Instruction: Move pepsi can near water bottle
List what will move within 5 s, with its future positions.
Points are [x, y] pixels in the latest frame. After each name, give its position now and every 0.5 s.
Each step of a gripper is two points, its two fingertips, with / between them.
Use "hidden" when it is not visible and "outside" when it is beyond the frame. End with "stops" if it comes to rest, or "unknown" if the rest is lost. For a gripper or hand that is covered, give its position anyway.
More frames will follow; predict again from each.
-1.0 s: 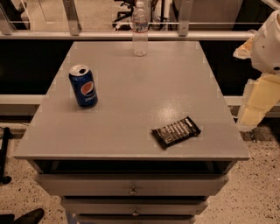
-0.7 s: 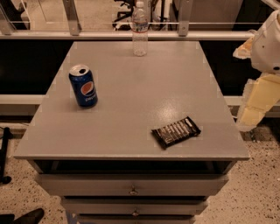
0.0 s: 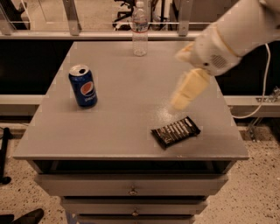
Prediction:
blue pepsi can: [84, 86] [84, 86] [84, 86] [84, 86] [84, 86] [84, 86] [84, 86] [84, 86] [86, 85] [98, 80] [126, 67]
robot gripper with yellow fingers: [171, 110]/[176, 56] [142, 100]/[153, 51] [135, 99]/[146, 50] [111, 99]/[125, 53] [91, 98]/[109, 53] [76, 100]/[96, 57] [67, 101]/[87, 62] [64, 100]/[80, 69] [69, 96]/[78, 76] [81, 89]/[89, 73] [110, 74]/[116, 59]

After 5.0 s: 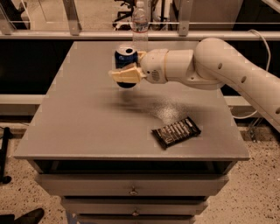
blue pepsi can: [126, 67] [129, 66] [135, 63] [149, 49] [157, 40] [159, 36] [157, 36] [156, 37] [156, 39] [156, 40] [156, 43]
robot gripper with yellow fingers: [110, 74]/[116, 59] [112, 73]/[118, 58] [119, 70]/[125, 55] [135, 57]/[140, 43] [143, 47]/[148, 34] [145, 42]/[150, 30] [143, 42]/[149, 31] [143, 42]/[148, 32] [143, 42]/[148, 33] [141, 46]/[149, 33] [136, 52]/[149, 31]

